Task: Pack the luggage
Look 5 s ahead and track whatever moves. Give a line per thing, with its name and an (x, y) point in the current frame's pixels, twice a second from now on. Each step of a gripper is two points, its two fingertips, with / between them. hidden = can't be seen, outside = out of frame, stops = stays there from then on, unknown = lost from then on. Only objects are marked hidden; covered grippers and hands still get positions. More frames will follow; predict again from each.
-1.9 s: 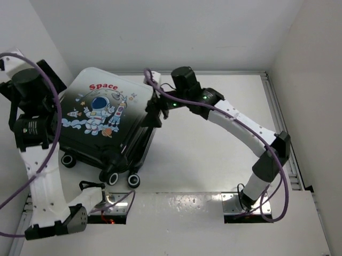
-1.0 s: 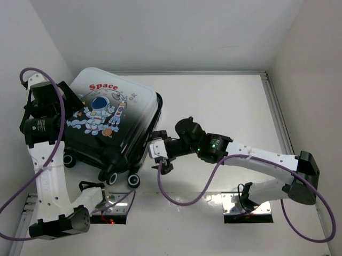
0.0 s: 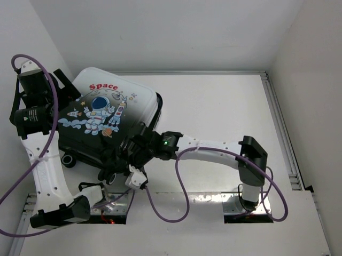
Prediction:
space-print hard-shell suitcase: (107, 122) (107, 122) (109, 120) (111, 116) (116, 107) (119, 101) (119, 101) (119, 101) (119, 100) stops
robot's left gripper: (54, 104)/(75, 91) (54, 104)/(75, 91) (54, 104)/(74, 91) (55, 104)/(75, 90) (57, 108)/(77, 95) (58, 109)/(77, 96) (61, 113)/(80, 100) (63, 115)/(81, 102) (64, 118)/(83, 105) (64, 117)/(83, 104) (65, 114)/(84, 102)
robot's right gripper: (123, 176)/(107, 167) (117, 177)/(101, 172) (117, 170)/(107, 166) (139, 157)/(134, 154) (160, 132)/(156, 128) (208, 116)/(208, 107) (164, 104)/(176, 102) (148, 129)/(165, 126) (148, 130)/(165, 127) (150, 129)/(159, 126) (153, 114)/(161, 109)

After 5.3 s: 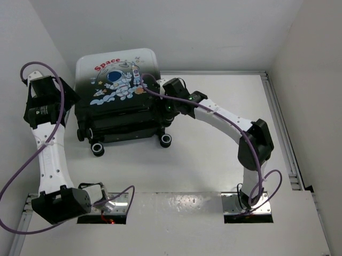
space-print hard-shell suitcase: (119, 97) (119, 97) (119, 97) (119, 97) (116, 96) (119, 96) (133, 99) (158, 102) (174, 106) stops
robot's left gripper: (56, 112)/(73, 97) (37, 132)/(50, 113) (40, 127)/(52, 108) (40, 127)/(54, 109) (40, 129)/(53, 110) (40, 130)/(53, 111) (41, 129)/(55, 111) (55, 121)/(71, 106) (89, 109)/(100, 105) (113, 87)/(119, 86) (131, 93)/(135, 95)
robot's right gripper: (157, 118)/(164, 115) (156, 120)/(168, 116) (173, 146)/(184, 137) (156, 144)/(168, 133) (157, 135)/(164, 127) (164, 137)/(170, 131) (186, 127)/(194, 123) (222, 122)/(230, 120) (237, 109)/(245, 110) (239, 126)/(245, 130) (224, 119)/(229, 124)

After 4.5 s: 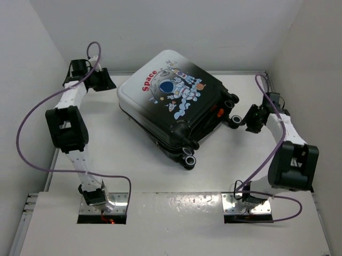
robot's left gripper: (111, 87)/(117, 86) (131, 91)/(135, 93) (125, 114)/(132, 119) (111, 96)/(122, 99) (113, 93)/(124, 94) (110, 92)/(122, 94) (109, 93)/(121, 94) stops
robot's right gripper: (240, 125)/(245, 129) (224, 120)/(230, 125) (213, 95)/(219, 99) (223, 80)/(233, 75) (219, 85)/(224, 71) (213, 88)/(218, 73) (213, 83)/(216, 68) (210, 81)/(211, 69) (208, 77)/(209, 69) (211, 75)/(214, 67) (216, 73)/(220, 65)

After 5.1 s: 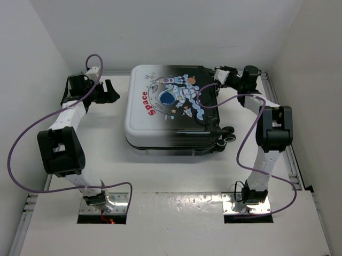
space-print hard-shell suitcase: (174, 110) (174, 111) (174, 111) (174, 111) (173, 110) (166, 107) (160, 103) (154, 99) stops
robot's left gripper: (108, 96)/(120, 96) (106, 97)/(120, 95) (118, 116)/(125, 114) (126, 120)/(132, 119) (130, 119)/(132, 118) (130, 118)/(132, 117) (119, 119)/(121, 118) (115, 119)/(117, 118) stops
robot's right gripper: (216, 75)/(220, 67) (225, 79)/(234, 67) (245, 103)/(252, 103) (231, 130)/(236, 135) (223, 150)/(226, 156) (220, 150)/(222, 155) (210, 131)/(213, 136) (215, 121)/(218, 124) (203, 143)/(206, 142) (186, 136)/(191, 133) (182, 130)/(186, 128)

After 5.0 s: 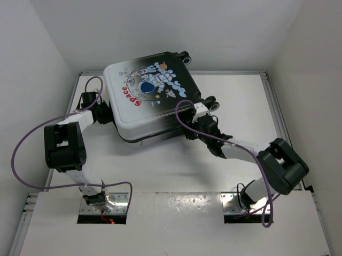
space-print hard-shell suitcase: (154, 99) (155, 98) (155, 98) (154, 93) (152, 87) (150, 83) (150, 83) (144, 86) (122, 91) (108, 95) (106, 95)
robot's left gripper: (116, 119)/(117, 118) (115, 120)/(117, 118) (114, 120)/(116, 119) (112, 112)/(113, 110) (111, 102)/(113, 101) (109, 100)/(112, 100) (94, 96)/(109, 93) (44, 40)/(68, 40) (74, 90)/(93, 87) (88, 97)/(106, 99) (93, 111)/(112, 111)
robot's right gripper: (183, 129)/(186, 128) (189, 126)/(189, 126) (203, 120)/(203, 120) (203, 113)/(203, 113) (200, 94)/(200, 94) (192, 76)/(192, 76) (192, 78)/(192, 78) (187, 87)/(187, 87) (149, 109)/(149, 109) (149, 103)/(149, 103) (156, 117)/(161, 110)

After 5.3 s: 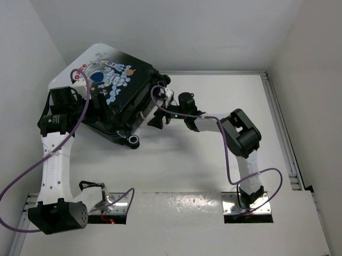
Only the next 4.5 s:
space-print hard-shell suitcase: (106, 95) (106, 95) (106, 95) (103, 95) (102, 95) (101, 95) (100, 94) (100, 94) (97, 94) (97, 95)
robot's left gripper: (95, 115)/(113, 114) (91, 118)/(111, 116) (97, 132)/(116, 129) (97, 137)/(116, 131) (98, 141)/(116, 135) (98, 144)/(116, 137) (95, 139)/(113, 131) (96, 130)/(114, 121) (91, 140)/(109, 131) (90, 138)/(102, 131)
robot's right gripper: (148, 123)/(153, 115) (138, 122)/(145, 114) (140, 118)/(141, 117) (135, 123)/(135, 122) (128, 130)/(130, 127) (130, 122)/(131, 120) (131, 120)/(131, 120) (130, 121)/(130, 121) (120, 125)/(120, 125) (130, 122)/(130, 122)

